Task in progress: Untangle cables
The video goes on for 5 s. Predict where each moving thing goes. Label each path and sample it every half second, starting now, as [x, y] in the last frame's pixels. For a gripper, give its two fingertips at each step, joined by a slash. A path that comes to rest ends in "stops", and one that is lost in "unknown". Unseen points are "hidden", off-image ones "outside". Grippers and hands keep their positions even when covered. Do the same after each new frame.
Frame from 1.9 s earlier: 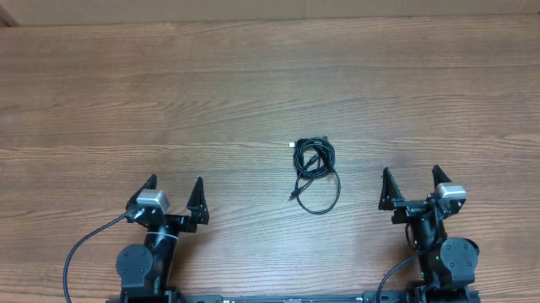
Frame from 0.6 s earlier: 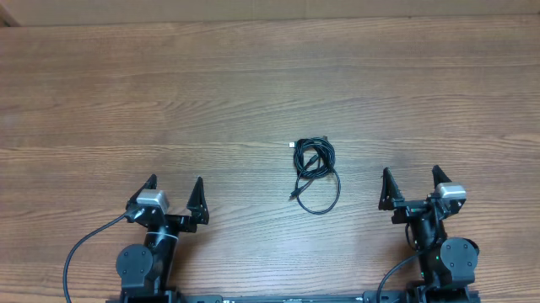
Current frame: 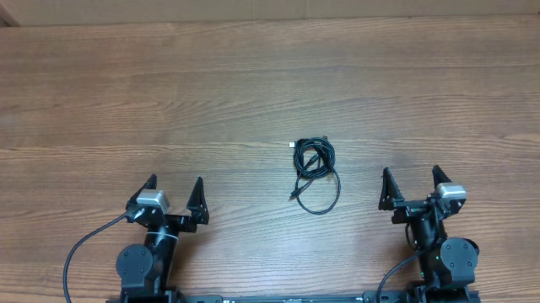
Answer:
robot's left gripper: [157, 177]/[199, 179] [157, 177]/[199, 179] [157, 177]/[199, 179] [157, 177]/[199, 179] [157, 177]/[199, 179] [157, 177]/[199, 179] [173, 176]/[213, 184] [155, 171]/[199, 177] [160, 169]/[202, 175] [168, 181]/[208, 182] [159, 175]/[203, 173]

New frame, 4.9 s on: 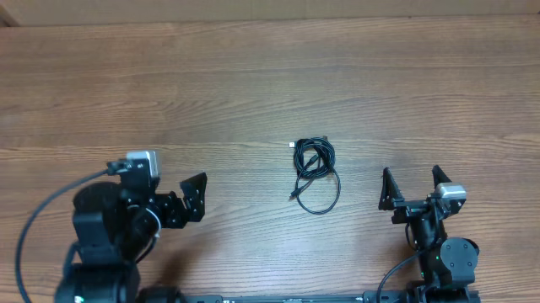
black cable bundle: [315, 167] [315, 167] [315, 167] [315, 167] [309, 170] [282, 180] [271, 193] [281, 201] [281, 201] [284, 191] [287, 183]
robot's left gripper: [160, 177]/[203, 176] [183, 176]/[220, 176] [207, 170]/[238, 163] [282, 148]/[311, 147] [290, 156]/[310, 155] [283, 160]/[284, 160] [249, 200]/[250, 198] [244, 193]/[280, 177] [242, 177]/[263, 175] [262, 184]/[265, 184] [264, 183]/[264, 183]

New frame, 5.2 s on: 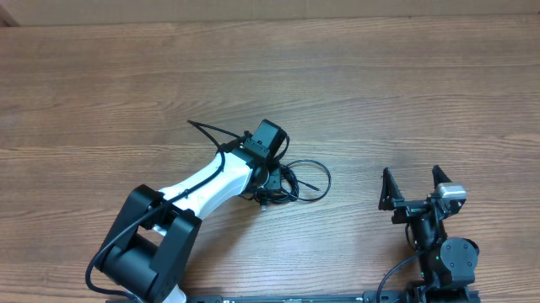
black cable bundle: [287, 183] [289, 182] [291, 180] [292, 182] [295, 183] [295, 183] [295, 183] [295, 183] [296, 184] [300, 189] [293, 191]
robot's left gripper: [264, 183]/[264, 183] [265, 188]/[265, 188] [268, 183]/[268, 183] [268, 187]/[271, 185] [257, 200]/[287, 175] [252, 193]/[288, 180] [249, 191]/[287, 186] [263, 165]/[278, 170] [262, 180]/[270, 180] [274, 195]/[277, 194] [265, 198]/[266, 198]

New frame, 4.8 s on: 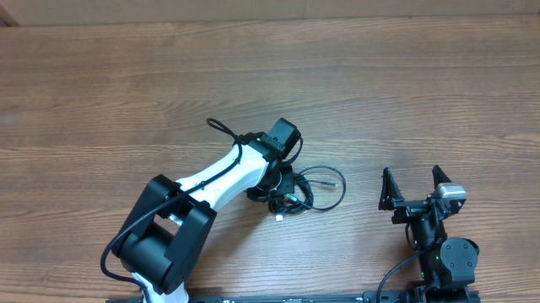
black cable bundle: [300, 191] [283, 192] [282, 193] [272, 192] [262, 178] [260, 177] [259, 176] [259, 175] [267, 173] [272, 172] [274, 170]
robot's left gripper: [277, 195]/[277, 195] [260, 196]/[261, 196] [260, 196]/[260, 196] [253, 192]/[253, 192] [236, 178]/[236, 178] [235, 176]/[236, 176] [235, 176]/[235, 176] [235, 176]/[235, 176] [244, 176]/[244, 176] [249, 176]/[249, 176] [250, 174]/[250, 174]
robot's right gripper: [390, 170]/[434, 168] [390, 170]/[434, 168] [390, 170]/[434, 168] [390, 170]/[434, 168] [387, 170]/[430, 168] [368, 180]/[379, 180] [361, 189]/[378, 206] [349, 199]/[367, 220] [350, 203]/[364, 228] [348, 207]/[360, 235] [346, 196]/[359, 222]

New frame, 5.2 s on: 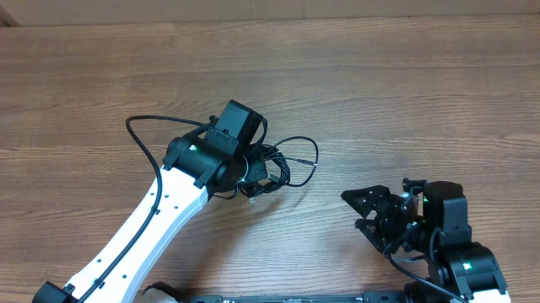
black cable bundle: [274, 168] [280, 169] [282, 172] [283, 167] [280, 171] [258, 171] [249, 175] [251, 180] [251, 179] [253, 179] [258, 179]
robot's left gripper: [251, 172]/[251, 172] [261, 173]/[261, 173] [265, 179]/[265, 179] [260, 173]/[261, 173] [261, 170]/[261, 169] [230, 165]/[231, 164] [239, 177]/[239, 177] [234, 180]/[244, 177] [223, 195]/[252, 177] [242, 217]/[258, 205] [238, 199]/[238, 198]
robot's right gripper: [344, 197]/[357, 221] [299, 188]/[313, 206] [283, 178]/[283, 179] [281, 177]/[281, 177] [288, 187]/[288, 187] [306, 202]/[321, 210] [306, 194]/[333, 210] [306, 193]/[334, 209] [306, 193]/[335, 209] stops

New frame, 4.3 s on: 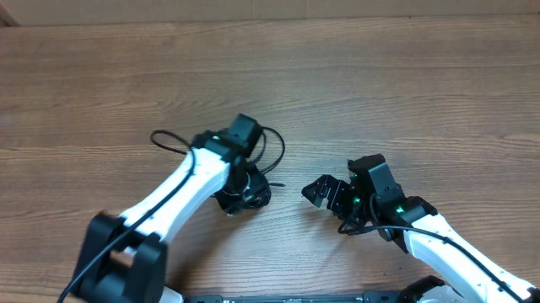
black cable bundle: [251, 179] [256, 179] [261, 179] [264, 178] [260, 174] [256, 169] [270, 174] [288, 189] [283, 199] [281, 197] [277, 216]
robot's left gripper: [241, 208]/[259, 197] [247, 206]/[247, 206] [222, 183]/[244, 179] [224, 181]/[243, 174] [230, 178]/[230, 178] [230, 155]/[230, 155] [259, 164]/[259, 164] [277, 174]/[277, 174] [273, 181]/[273, 181] [281, 180]/[282, 180] [260, 154]/[260, 154]
robot's right gripper: [307, 193]/[335, 209] [308, 194]/[337, 211] [310, 196]/[340, 213] [311, 199]/[341, 217] [311, 200]/[341, 217] [300, 203]/[329, 213] [291, 199]/[305, 190] [296, 192]/[306, 186] [300, 182]/[315, 175] [302, 187]/[303, 187] [289, 218]/[289, 218]

